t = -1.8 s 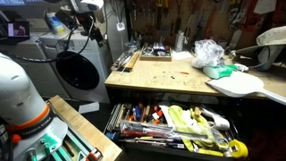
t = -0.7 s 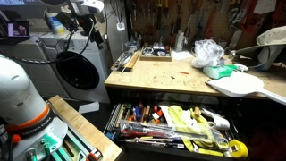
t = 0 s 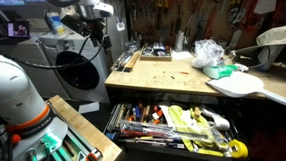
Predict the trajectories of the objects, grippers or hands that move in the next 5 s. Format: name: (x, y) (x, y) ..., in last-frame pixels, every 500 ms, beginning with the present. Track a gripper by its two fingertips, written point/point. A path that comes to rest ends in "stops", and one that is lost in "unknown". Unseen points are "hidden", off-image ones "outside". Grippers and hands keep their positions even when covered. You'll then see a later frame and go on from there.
gripper: (107, 54)/(97, 47) (119, 69)/(103, 62) (128, 82)/(110, 77) (128, 81)/(110, 76) (131, 91)/(114, 86) (136, 107)/(119, 104) (136, 108)/(119, 105) (138, 103)/(122, 100) (142, 105)/(127, 102) (143, 107)/(129, 105) (144, 107)/(130, 105)

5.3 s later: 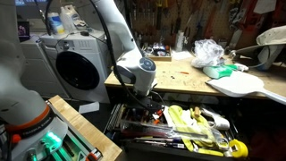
gripper: (144, 105)/(130, 104) (146, 102)/(133, 101) (145, 104)/(134, 103) (143, 105)/(138, 105) (143, 105)/(138, 105) (141, 109)/(136, 109) (142, 115)/(136, 115) (141, 119)/(136, 119) (137, 119)/(131, 119) (138, 122)/(131, 122) (132, 125)/(125, 125)

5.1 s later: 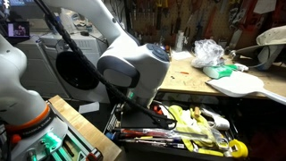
orange-handled screwdriver: hidden (118, 114) (117, 105) (124, 88) hidden hidden hidden hidden hidden hidden (135, 69)
gripper: (131, 125)/(124, 125) (123, 118)/(116, 118) (118, 108)/(111, 108) (125, 87)/(118, 87) (136, 76)/(131, 76) (138, 76)/(132, 75) (136, 74)/(131, 74) (135, 75)/(131, 74) (136, 73)/(131, 72) (136, 71)/(132, 70) (140, 70)/(131, 68)

